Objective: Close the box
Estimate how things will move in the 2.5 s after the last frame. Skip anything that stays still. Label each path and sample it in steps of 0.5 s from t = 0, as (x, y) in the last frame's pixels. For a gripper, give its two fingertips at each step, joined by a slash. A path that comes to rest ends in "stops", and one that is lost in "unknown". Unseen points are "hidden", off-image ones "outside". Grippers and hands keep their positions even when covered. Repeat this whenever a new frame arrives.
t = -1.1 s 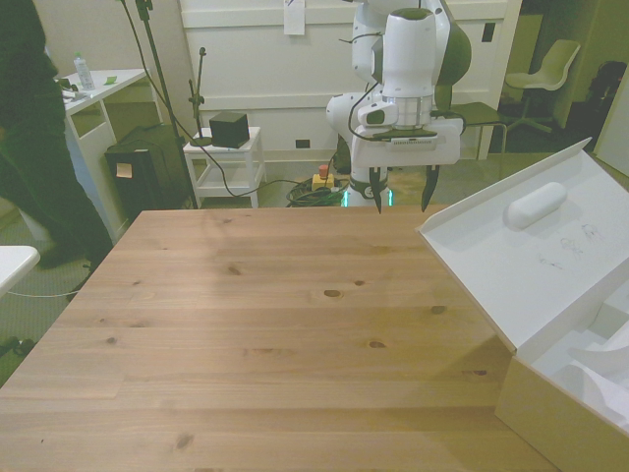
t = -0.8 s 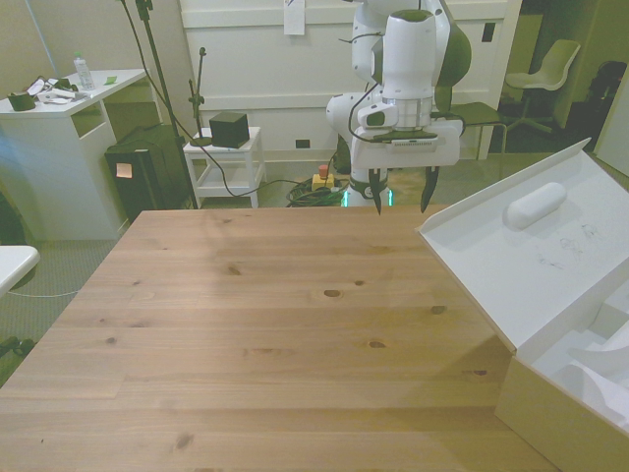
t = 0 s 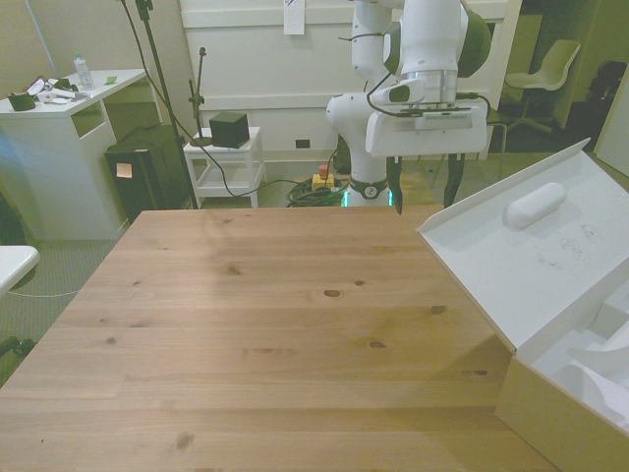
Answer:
cardboard box with white interior: (550, 303) (550, 303) (567, 303) (573, 331) (578, 359) (582, 376)
gripper: (405, 209)/(448, 205) (432, 213)/(476, 209) (504, 180)/(554, 178) (560, 211)/(620, 208) (542, 215)/(602, 213) (459, 195)/(512, 195)

